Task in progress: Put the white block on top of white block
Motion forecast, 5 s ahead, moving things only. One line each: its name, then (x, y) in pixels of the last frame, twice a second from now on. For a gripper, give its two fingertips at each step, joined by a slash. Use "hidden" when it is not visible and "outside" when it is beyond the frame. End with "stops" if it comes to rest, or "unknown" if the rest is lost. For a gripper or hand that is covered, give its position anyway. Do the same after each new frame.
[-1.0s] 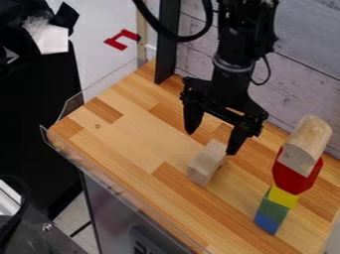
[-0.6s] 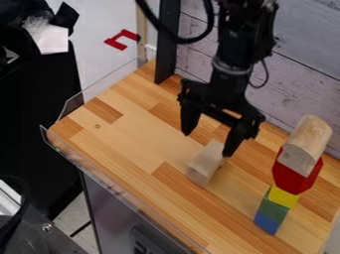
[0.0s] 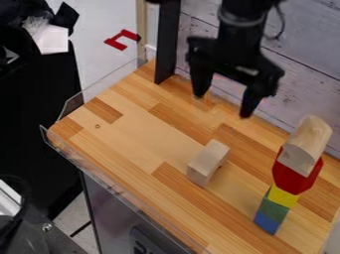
rounded pale wooden block: (305, 145) (305, 145) (305, 145) (305, 145) (305, 145) (306, 145) (307, 146) (305, 146) (295, 135) (276, 109) (231, 119)
black robot gripper: (198, 97)/(244, 117) (221, 83)/(271, 108) (241, 76)/(293, 103) (260, 74)/(317, 102) (284, 103)/(338, 137) (294, 114)/(338, 147) (295, 132)/(338, 161) (282, 142)/(322, 166) (272, 134)/(309, 154) (253, 108)/(291, 127) (213, 118)/(245, 136)

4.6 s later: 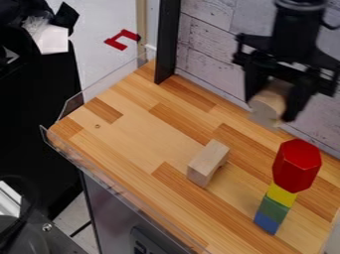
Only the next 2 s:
rounded pale wooden block: (273, 103) (221, 122) (190, 137) (198, 148) (205, 155)
black robot gripper: (250, 103)/(287, 121) (204, 122)/(234, 139) (176, 138)/(203, 154) (184, 149)/(211, 165) (191, 155)/(219, 173)

